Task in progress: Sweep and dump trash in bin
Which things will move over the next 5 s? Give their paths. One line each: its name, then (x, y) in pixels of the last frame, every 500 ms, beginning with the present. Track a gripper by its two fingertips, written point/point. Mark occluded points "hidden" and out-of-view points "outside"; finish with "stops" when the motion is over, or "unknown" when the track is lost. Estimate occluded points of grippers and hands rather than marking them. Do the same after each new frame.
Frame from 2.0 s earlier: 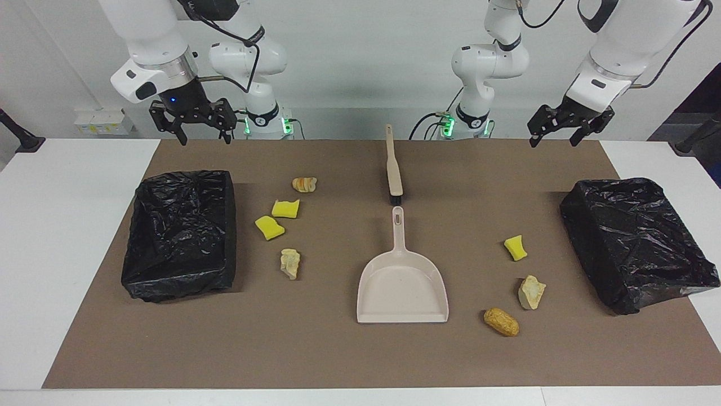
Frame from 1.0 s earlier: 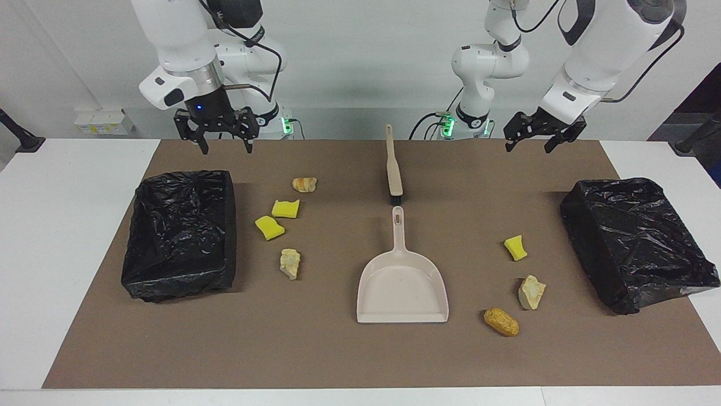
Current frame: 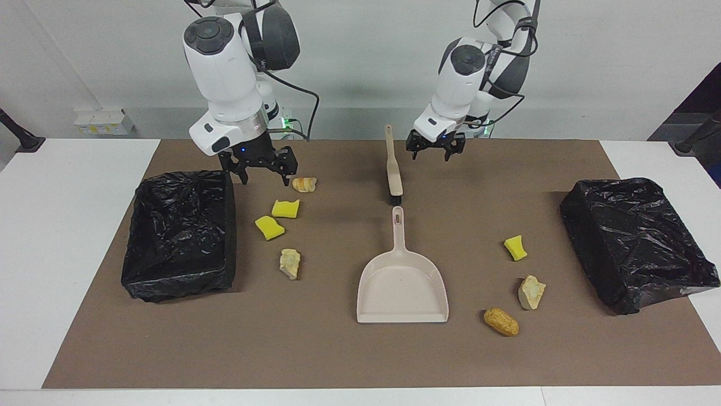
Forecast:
beige hand brush: (393, 169) (393, 169) (395, 170) (405, 173) (423, 175) (504, 195) (509, 196) (526, 206) (546, 237) (557, 278) (516, 297)
beige dustpan: (401, 280) (401, 280) (401, 280) (401, 280) (401, 280) (401, 280) (396, 281) (392, 278) (393, 267) (391, 255) (387, 253)
golden-brown oval bread roll: (501, 321) (501, 321) (501, 321) (501, 321) (501, 321) (501, 321) (501, 321) (501, 321) (501, 321) (501, 321) (480, 310)
robot's left gripper: (392, 156)/(419, 159) (377, 148)/(402, 153) (385, 151)/(392, 152) (403, 148)/(411, 149) (463, 155)/(471, 156) (502, 166)/(511, 168) (503, 167)/(512, 168) (517, 174)/(526, 176) (540, 206)/(549, 208) (552, 254)/(562, 256) (515, 271)/(525, 274)
robot's right gripper: (262, 190)/(300, 192) (268, 193)/(305, 195) (270, 194)/(307, 197) (307, 209)/(342, 211) (364, 220)/(397, 225) (383, 227)/(405, 231) (387, 230)/(399, 232) (367, 230)/(378, 227) (350, 222)/(358, 215) (344, 218)/(351, 210) (340, 220)/(347, 212)

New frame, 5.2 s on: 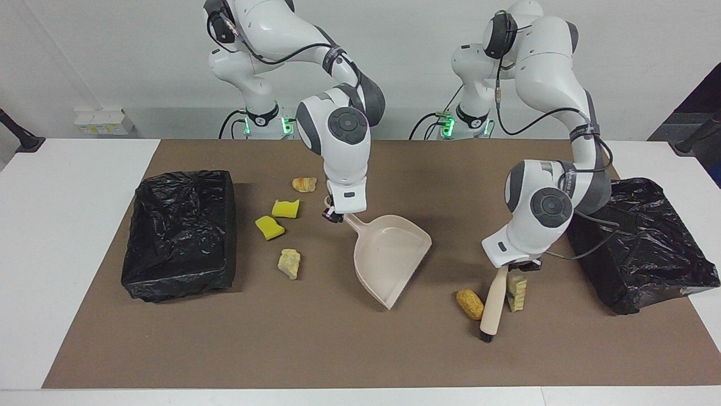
beige hand brush: (495, 299) (461, 284) (441, 254) (472, 238) (516, 242) (502, 262) (462, 263) (448, 237) (463, 223) (483, 222) (498, 226)
golden-brown oval bread roll: (470, 304) (442, 284) (409, 272) (395, 274) (402, 278) (406, 275) (407, 275) (404, 275) (407, 272) stops
striped croissant piece: (516, 293) (493, 298) (493, 298) (493, 298) (493, 298) (476, 292) (444, 274) (430, 260) (438, 259) (445, 262) (445, 262)
robot's left gripper: (502, 266)/(511, 269) (460, 244)/(468, 247) (427, 213)/(435, 217) (467, 207)/(476, 208) (524, 221)/(533, 220) (500, 252)/(509, 253) (467, 235)/(475, 239) (449, 205)/(457, 209) (470, 189)/(479, 190) (524, 196)/(532, 194) (512, 202)/(520, 201)

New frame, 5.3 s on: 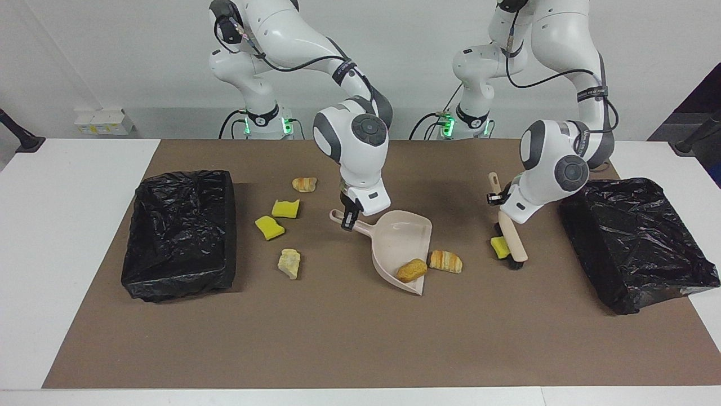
beige hand brush: (508, 229) (459, 230) (426, 227) (414, 223) (422, 219) (425, 215) (420, 212) (419, 207) (424, 206) (426, 207) (423, 200)
beige dustpan: (394, 246) (394, 246) (394, 246) (394, 246) (394, 243) (396, 240) (398, 240) (398, 243) (394, 248) (388, 254) (379, 257)
golden-brown oval bread roll: (411, 271) (408, 269) (389, 261) (388, 262) (388, 260) (390, 258) (390, 258) (387, 262) (382, 267) (372, 273) (363, 276)
striped croissant piece: (445, 262) (436, 260) (398, 246) (388, 242) (390, 240) (392, 239) (393, 239) (392, 242) (387, 245) (380, 251) (371, 254)
yellow sponge piece: (501, 247) (450, 247) (415, 242) (404, 240) (413, 239) (419, 236) (414, 234) (415, 236) (417, 236) (411, 241) (404, 244)
robot's left gripper: (493, 204)/(501, 203) (450, 206)/(458, 206) (418, 201)/(425, 202) (404, 198)/(412, 199) (412, 189)/(421, 189) (410, 187)/(419, 186) (400, 184)/(408, 182) (406, 187)/(414, 185) (414, 186)/(422, 185) (415, 182)/(423, 181) (415, 173)/(423, 172)
robot's right gripper: (349, 230)/(352, 221) (349, 230)/(352, 221) (348, 230)/(351, 221) (345, 231)/(349, 222) (347, 233)/(350, 224) (350, 225)/(354, 216) (350, 225)/(354, 217) (348, 226)/(353, 217) (343, 229)/(349, 220) (340, 230)/(346, 221) (334, 234)/(340, 224)

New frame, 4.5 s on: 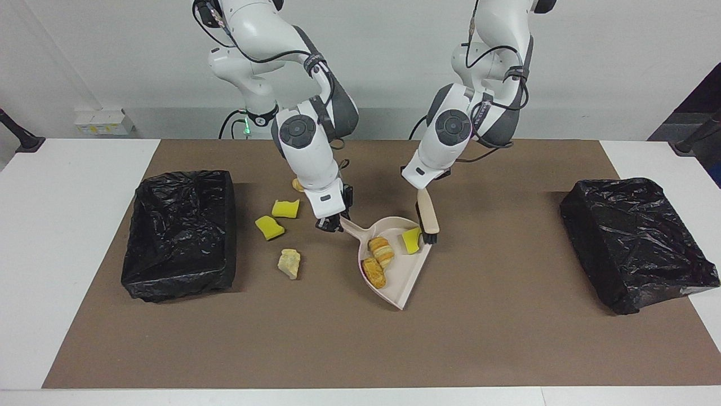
beige hand brush: (426, 208) (423, 200) (420, 190) (413, 177) (407, 169) (404, 168) stops
beige dustpan: (389, 254) (380, 257) (359, 254) (319, 248) (265, 238) (211, 226) (175, 213) (157, 204) (152, 202) (160, 197) (197, 214)
golden-brown oval bread roll: (373, 273) (363, 276) (340, 274) (295, 268) (243, 260) (195, 250) (166, 239) (170, 234) (196, 242) (213, 244) hidden
striped croissant piece: (381, 250) (372, 254) (353, 251) (313, 245) (258, 236) (207, 225) (174, 214) (169, 210) (197, 217) (216, 218) hidden
yellow sponge piece: (411, 240) (405, 243) (388, 241) (352, 234) (296, 222) (242, 210) (205, 201) (189, 196) (194, 206) hidden hidden
robot's left gripper: (415, 182)/(423, 182) (416, 173)/(424, 173) (412, 164)/(420, 164) (402, 155)/(409, 154) (394, 149)/(401, 148) (392, 148)/(401, 147) (385, 148)/(410, 145) (392, 149)/(418, 144) (394, 148)/(420, 144) (395, 146)/(422, 142) (404, 147)/(431, 142)
robot's right gripper: (341, 230)/(347, 221) (335, 233)/(341, 224) (311, 227)/(318, 218) (265, 215)/(274, 206) (203, 209)/(212, 199) (142, 200)/(151, 190) (107, 190)/(115, 180) (89, 185)/(95, 174) (102, 169)/(109, 159) (99, 155)/(107, 144) (140, 167)/(152, 158)

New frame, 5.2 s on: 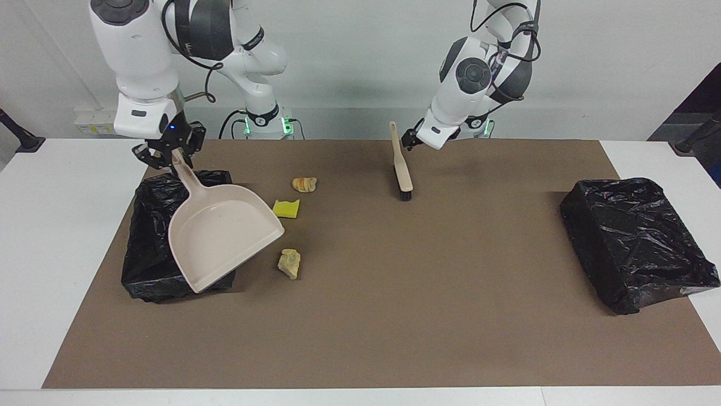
beige dustpan: (220, 229) (279, 253) (347, 254) (385, 259) (395, 264) (395, 264) (395, 264) (395, 264) (395, 264) (406, 267) (425, 272)
robot's left gripper: (409, 149)/(437, 144) (453, 168)/(486, 167) (499, 180)/(535, 182) (521, 176)/(558, 181) (524, 175)/(561, 180) (513, 180)/(550, 186) (453, 195)/(489, 198) (401, 215)/(432, 218) (383, 212)/(411, 215) (391, 215)/(401, 216) (423, 215)/(434, 217)
robot's right gripper: (172, 173)/(186, 166) (252, 194)/(265, 190) (333, 198)/(345, 197) (391, 208)/(403, 209) (390, 210)/(414, 212) (357, 185)/(393, 185) (285, 176)/(322, 169) (240, 183)/(278, 176) (244, 182)/(282, 175) (244, 182)/(282, 175) (271, 181)/(307, 172)

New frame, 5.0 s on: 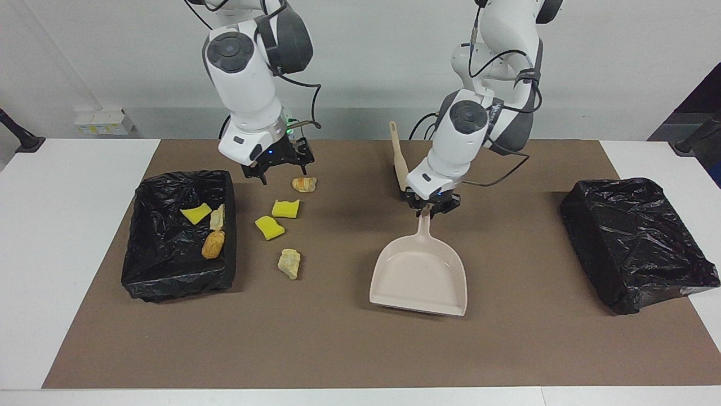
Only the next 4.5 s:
beige hand brush: (401, 168) (401, 168) (401, 168) (401, 168) (401, 168) (401, 168) (401, 168) (400, 167) (395, 167) (359, 182)
beige dustpan: (419, 271) (482, 285) (503, 281) (503, 269) (502, 267) (502, 267) (501, 266) (500, 266) (492, 264) (459, 250)
robot's left gripper: (417, 215)/(428, 216) (495, 229)/(506, 234) (546, 235)/(556, 243) (548, 235)/(556, 243) (546, 234)/(554, 243) (546, 234)/(553, 243) (545, 234)/(553, 242) (545, 234)/(553, 242) (535, 234)/(542, 243) (493, 224)/(497, 233)
robot's right gripper: (265, 182)/(301, 173) (336, 170)/(369, 163) (380, 154)/(409, 149) (387, 152)/(411, 151) (386, 147)/(404, 146) (387, 144)/(403, 143) (388, 143)/(401, 143) (390, 144)/(398, 144) (383, 142)/(391, 141) (336, 156)/(344, 156)

